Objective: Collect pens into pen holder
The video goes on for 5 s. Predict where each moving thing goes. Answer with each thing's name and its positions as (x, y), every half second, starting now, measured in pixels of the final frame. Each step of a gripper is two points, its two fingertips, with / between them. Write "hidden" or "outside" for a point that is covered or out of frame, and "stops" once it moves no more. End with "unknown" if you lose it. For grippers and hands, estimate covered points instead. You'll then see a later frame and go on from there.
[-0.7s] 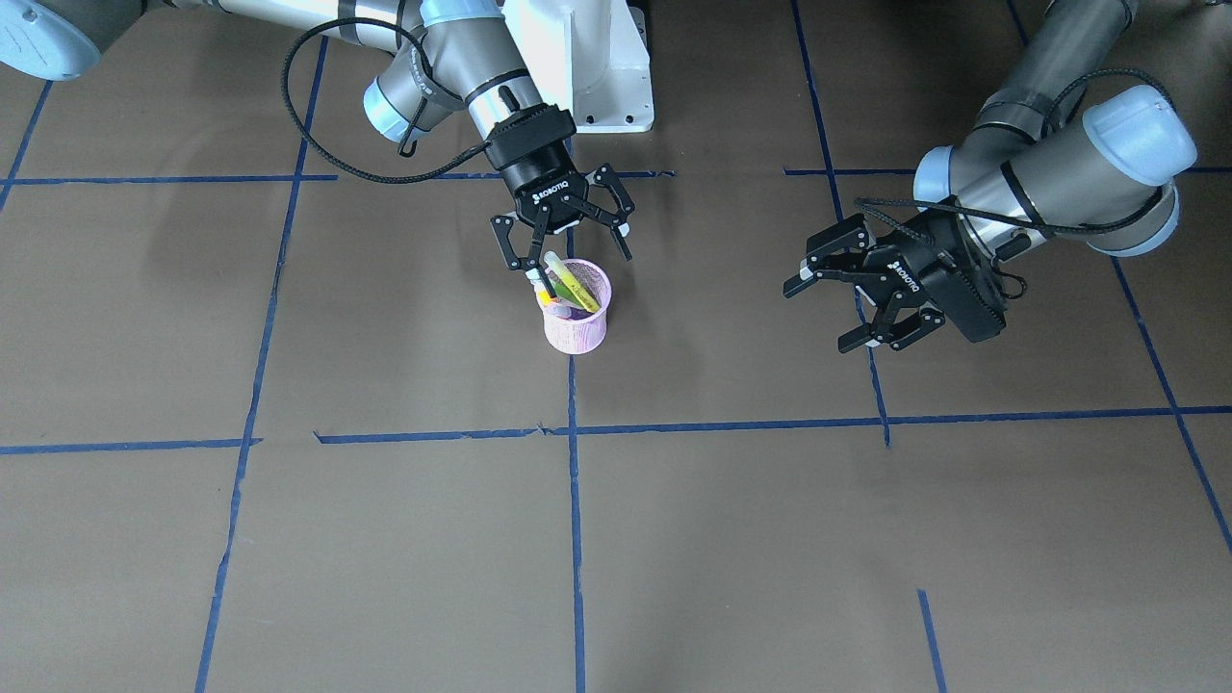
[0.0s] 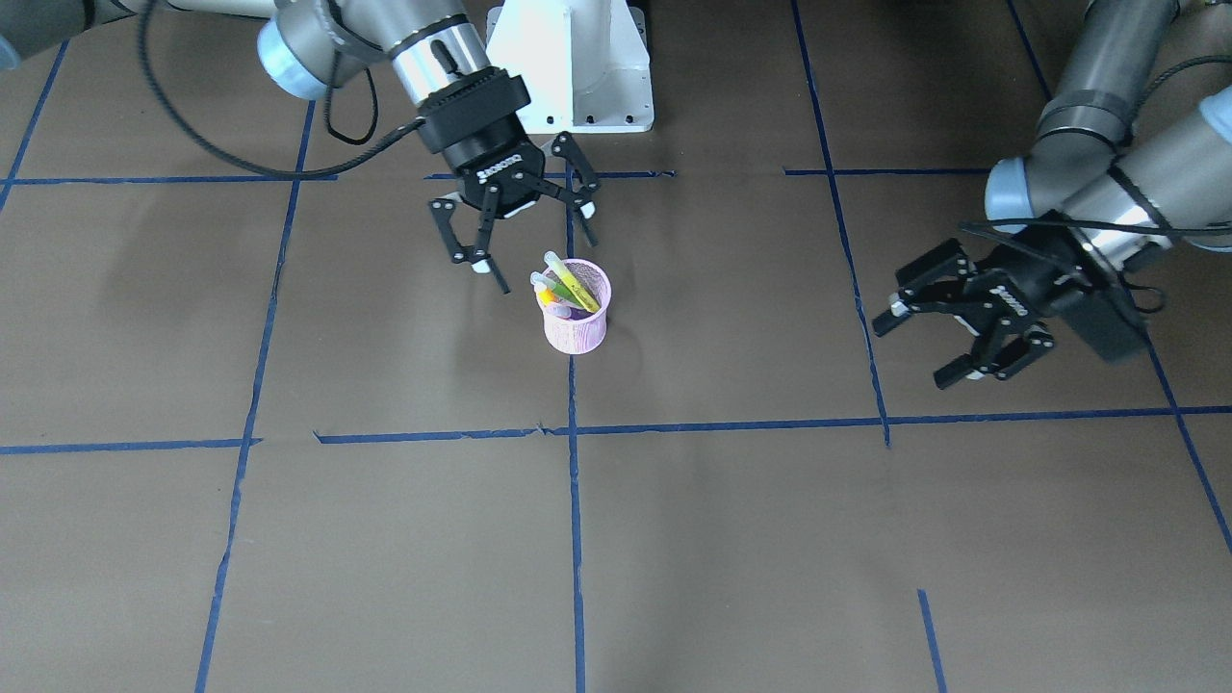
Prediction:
robot's left gripper: (935, 381)/(879, 333) (1101, 439)/(1030, 403) outside/(1196, 460) outside outside outside outside outside outside stops
robot's right gripper: (584, 252)/(504, 295) (380, 320)/(277, 344) (101, 355)/outside outside outside outside outside outside outside outside outside

